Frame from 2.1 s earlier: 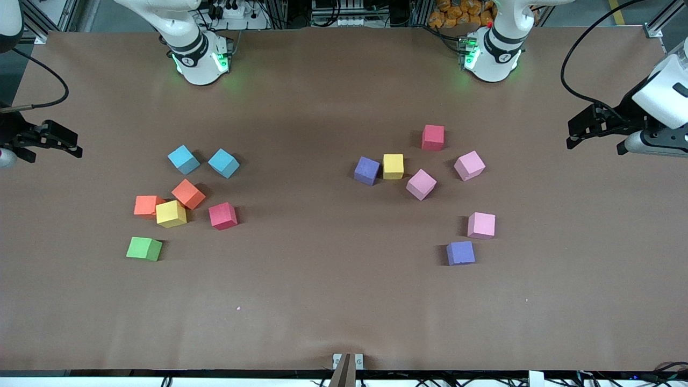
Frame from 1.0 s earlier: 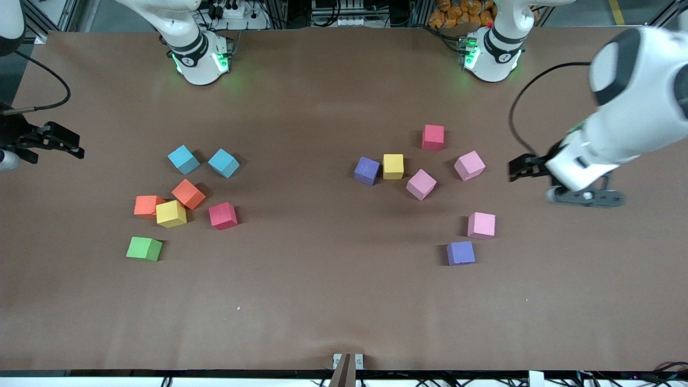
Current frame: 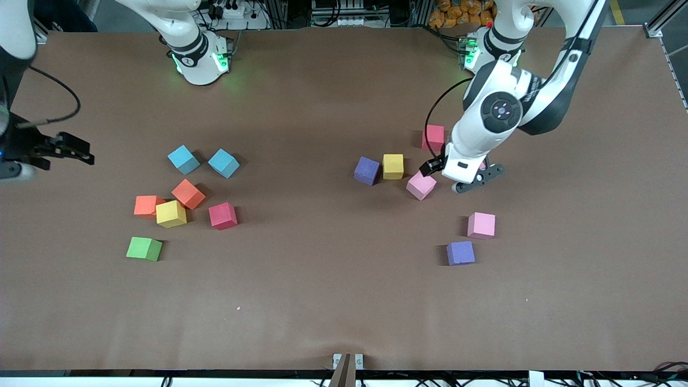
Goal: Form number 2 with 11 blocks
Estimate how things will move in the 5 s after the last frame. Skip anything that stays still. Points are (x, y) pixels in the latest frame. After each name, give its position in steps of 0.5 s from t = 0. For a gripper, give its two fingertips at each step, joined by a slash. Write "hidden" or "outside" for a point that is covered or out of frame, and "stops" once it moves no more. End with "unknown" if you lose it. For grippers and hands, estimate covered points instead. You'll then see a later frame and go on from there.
pink block: (421, 185) (421, 185) (421, 185) (421, 186) (417, 190) (386, 175) (349, 147) (330, 139) (322, 136) stops
crimson block: (222, 216) (222, 216) (222, 216) (222, 216) (222, 216) (222, 216) (222, 216) (220, 214) (211, 209) (199, 201) (188, 194)
robot's left gripper: (427, 174)/(454, 160) (417, 185)/(439, 168) (412, 190)/(433, 173) (412, 191)/(429, 176) (414, 196)/(426, 184) (379, 181)/(388, 165) (343, 148)/(347, 133) (327, 143)/(328, 127) (316, 135)/(317, 120) (315, 140)/(315, 125) (314, 144)/(315, 124)
robot's right gripper: (53, 167)/(93, 162) (90, 201)/(126, 194) (152, 226)/(183, 218) (189, 229)/(217, 220) (199, 226)/(226, 218) (205, 220)/(232, 212) (208, 221)/(234, 213) (212, 221)/(229, 215) (191, 208)/(206, 200) (191, 204)/(206, 196) (176, 192)/(192, 184)

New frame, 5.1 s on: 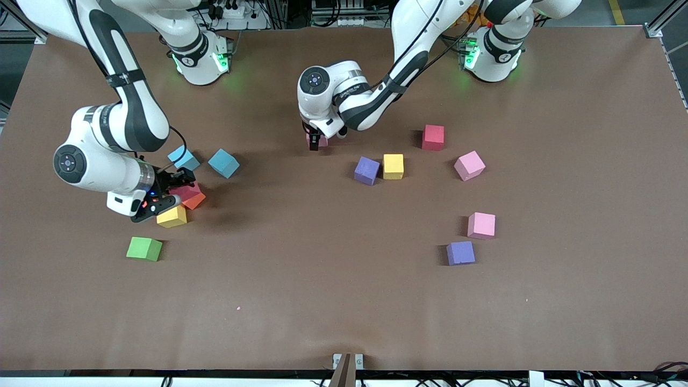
crimson block: (186, 192) (189, 191) (216, 180) (248, 167) (275, 148) (294, 134) stops
robot's left gripper: (314, 145)/(315, 122) (317, 143)/(319, 118) (343, 161)/(346, 133) (361, 172)/(370, 147) (355, 173)/(367, 150) (359, 174)/(370, 151) (361, 177)/(375, 155) (364, 180)/(379, 159) (366, 182)/(381, 161) (363, 179)/(379, 158) (367, 176)/(377, 163)
robot's right gripper: (177, 192)/(192, 184) (179, 191)/(195, 183) (204, 183)/(218, 171) (243, 172)/(252, 155) (271, 154)/(275, 139) (294, 142)/(295, 127) stops

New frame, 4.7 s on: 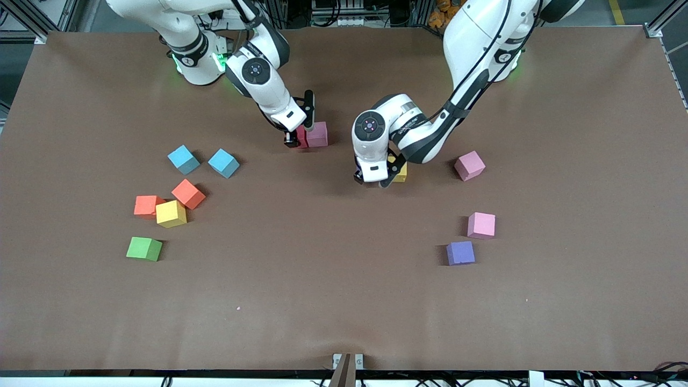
purple block: (369, 170) (367, 166) (365, 161) (357, 149) (345, 137) (341, 133) stops
robot's left gripper: (364, 178)/(378, 159) (367, 176)/(376, 162) (366, 173)/(370, 158) (359, 156)/(358, 141) (347, 144)/(346, 129) (342, 139)/(342, 124) (341, 138)/(340, 124) (340, 139)/(340, 124) (340, 141)/(339, 126) stops
robot's right gripper: (298, 144)/(298, 130) (297, 147)/(298, 126) (296, 148)/(297, 125) (271, 153)/(274, 127) (213, 174)/(222, 148) (198, 165)/(216, 142) (210, 165)/(228, 144) (216, 167)/(233, 146) stops

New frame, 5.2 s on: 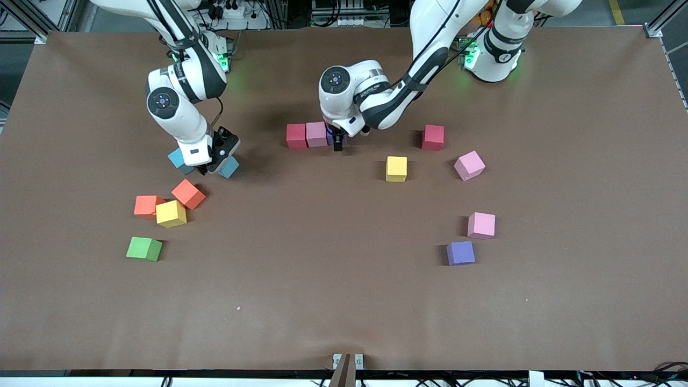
light blue block: (224, 163) (224, 163) (226, 164) (232, 165) (245, 164) (284, 157) (324, 152) hidden hidden hidden hidden
robot's left gripper: (338, 146)/(337, 122) (338, 140)/(338, 115) (344, 138)/(344, 112) (373, 171)/(372, 144) (395, 185)/(394, 158) (404, 187)/(402, 161) (400, 183)/(399, 156) (399, 179)/(399, 153) (396, 175)/(397, 149) stops
robot's right gripper: (213, 170)/(230, 149) (216, 171)/(232, 150) (217, 173)/(233, 153) (214, 172)/(225, 159) (234, 170)/(249, 160) (274, 158)/(292, 152) (322, 152)/(339, 148) (331, 151)/(348, 148) stops

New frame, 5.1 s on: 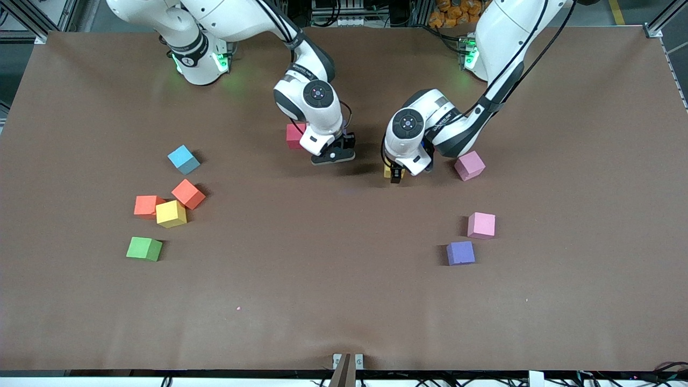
yellow block: (394, 167) (395, 168) (396, 178) (397, 187) (398, 190) (396, 192) hidden hidden hidden hidden hidden
robot's left gripper: (394, 177)/(394, 151) (395, 176)/(395, 160) (394, 188)/(398, 171) (393, 195)/(402, 180) (391, 193)/(404, 181) (388, 197)/(403, 187) (373, 191)/(390, 186) (343, 180)/(361, 177) (335, 181)/(353, 179) (329, 179)/(347, 177) (330, 177)/(347, 176)
robot's right gripper: (328, 154)/(344, 151) (329, 155)/(345, 152) (329, 154)/(345, 152) (326, 154)/(347, 151) (324, 156)/(350, 151) (297, 156)/(326, 151) (216, 187)/(245, 175) (180, 200)/(207, 185) (174, 204)/(197, 186) stops

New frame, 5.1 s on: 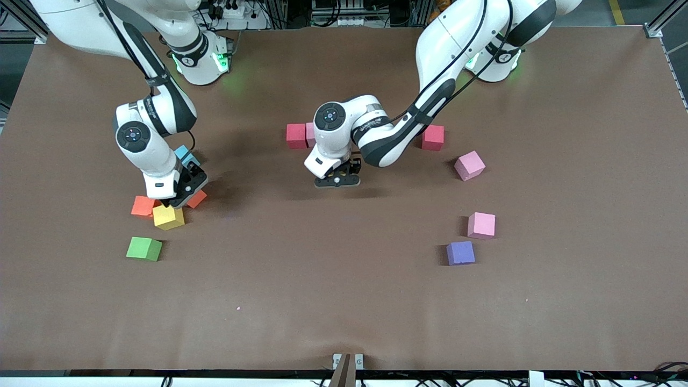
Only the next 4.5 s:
orange block: (191, 195) (191, 195) (191, 197) (202, 199) (213, 200) (235, 195) (277, 176) (303, 169) (308, 171) (312, 174)
robot's left gripper: (330, 177)/(347, 175) (330, 175)/(347, 174) (329, 174)/(346, 173) (329, 173)/(347, 172) (326, 174)/(353, 172) (361, 207)/(389, 197) (415, 242)/(437, 222) (436, 251)/(451, 225) (444, 249)/(469, 233) (443, 245)/(472, 237)
robot's right gripper: (176, 203)/(197, 184) (179, 205)/(199, 186) (182, 204)/(196, 191) (180, 206)/(193, 194) (205, 208)/(215, 193) (224, 205)/(230, 189) (275, 183)/(279, 167) (302, 176)/(304, 160) (309, 183)/(310, 167) (313, 182)/(313, 166)

